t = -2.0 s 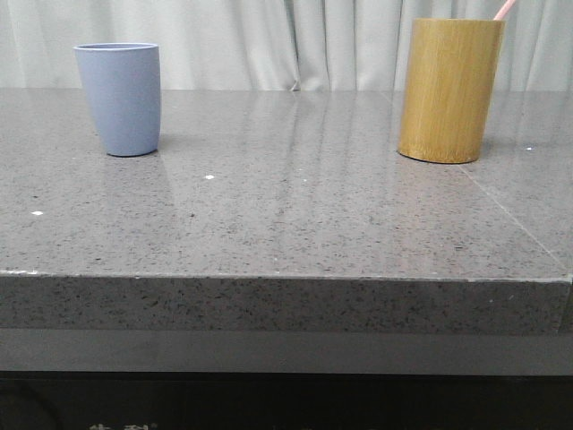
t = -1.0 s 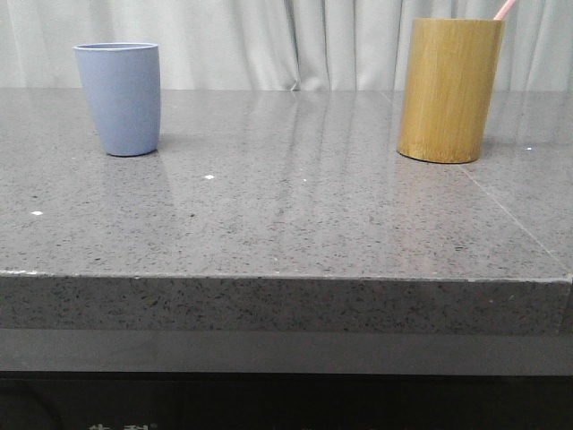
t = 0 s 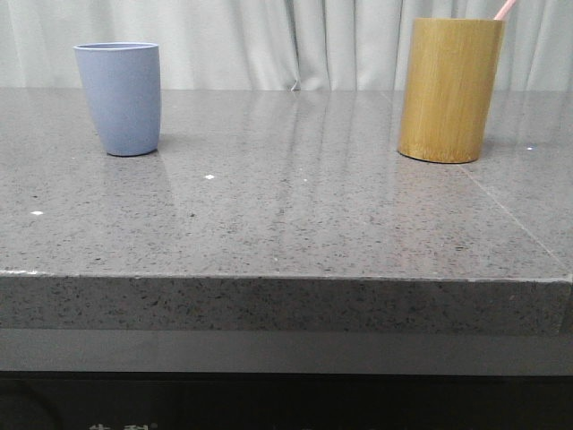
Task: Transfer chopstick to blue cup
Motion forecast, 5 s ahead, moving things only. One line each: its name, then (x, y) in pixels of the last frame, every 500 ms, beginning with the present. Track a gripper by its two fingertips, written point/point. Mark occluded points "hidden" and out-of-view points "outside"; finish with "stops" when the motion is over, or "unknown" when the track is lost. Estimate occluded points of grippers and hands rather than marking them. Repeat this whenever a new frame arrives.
blue cup: (122, 99) (122, 99) (122, 99) (122, 99) (122, 99) (122, 99) (121, 97) (147, 65) (286, 53) (284, 68) (281, 84)
black gripper: outside outside outside outside outside (68, 64)/(113, 61) (78, 65)/(93, 62) (100, 30)/(114, 28) (238, 13)/(251, 9) (240, 14)/(263, 12) (241, 16)/(275, 14)

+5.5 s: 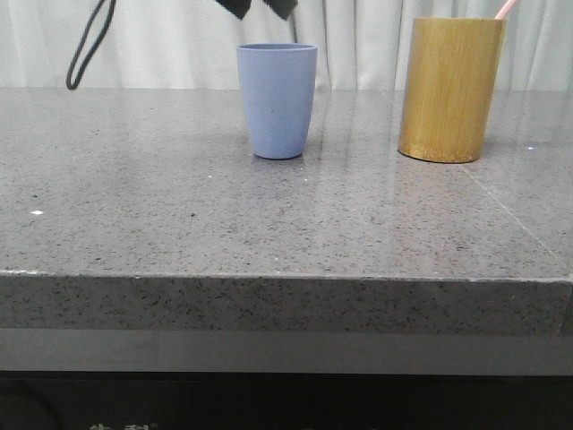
pink chopstick: (471, 57) (471, 57) (471, 57) (471, 57) (471, 57) hidden hidden hidden (284, 22) (293, 47) (292, 54)

